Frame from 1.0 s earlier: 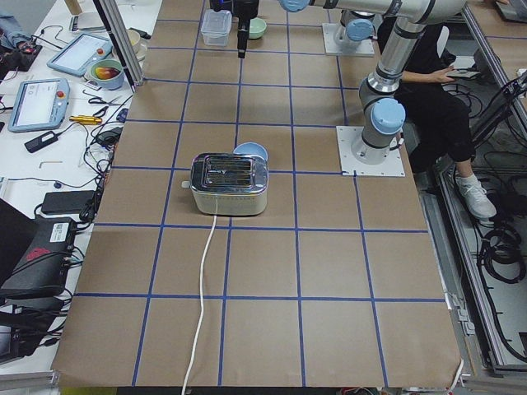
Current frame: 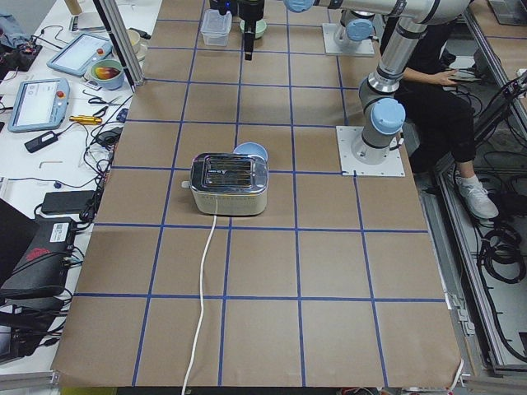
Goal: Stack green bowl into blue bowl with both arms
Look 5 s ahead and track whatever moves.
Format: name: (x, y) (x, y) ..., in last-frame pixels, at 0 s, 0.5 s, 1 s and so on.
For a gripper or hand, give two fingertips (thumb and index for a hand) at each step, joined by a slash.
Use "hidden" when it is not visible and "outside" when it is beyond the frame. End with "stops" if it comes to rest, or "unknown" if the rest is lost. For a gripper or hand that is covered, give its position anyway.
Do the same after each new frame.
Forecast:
blue bowl: (250, 156) (250, 156) (250, 156) (250, 156) (250, 156) (250, 151) (248, 121) (246, 91) (243, 80) (238, 79) (238, 79)
right gripper: (249, 60)/(249, 54) (255, 94)/(254, 89) (261, 128)/(259, 123) (260, 140)/(258, 135) (256, 143)/(254, 139) (252, 141)/(251, 137) (249, 112)/(249, 108) (246, 82)/(246, 78) (245, 70)/(245, 67) (241, 68)/(241, 64) (239, 70)/(240, 65)
left gripper: outside outside outside outside outside (247, 20)/(246, 16) (247, 21)/(247, 17) (248, 22)/(248, 18) (248, 22)/(248, 19) (247, 25)/(247, 22) (244, 31)/(244, 28)
hand on the left: (455, 72)/(458, 81) (454, 71)/(456, 81) (453, 70)/(454, 81) (456, 76)/(456, 86) (460, 84)/(459, 93) (463, 91)/(461, 99) (458, 87)/(457, 97) (454, 83)/(454, 94) (450, 81)/(451, 94) (447, 85)/(448, 95) (445, 84)/(447, 95)
hand on the right: outside outside (505, 23)/(519, 26) outside outside outside outside (522, 53)/(525, 53) (522, 41)/(525, 41) (523, 37)/(525, 36) outside

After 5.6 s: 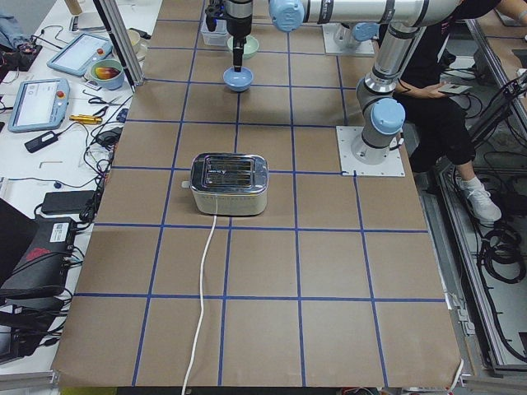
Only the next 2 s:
green bowl: (243, 46) (241, 59) (239, 71) stops
left gripper: (240, 39)/(240, 35) (240, 50)/(240, 47) (240, 61)/(240, 58) (240, 58)/(240, 54) (240, 49)/(240, 44)
hand on the left: (444, 84)/(445, 95) (443, 83)/(445, 94) (442, 82)/(444, 93) (440, 92)/(441, 102) (437, 106)/(437, 115)

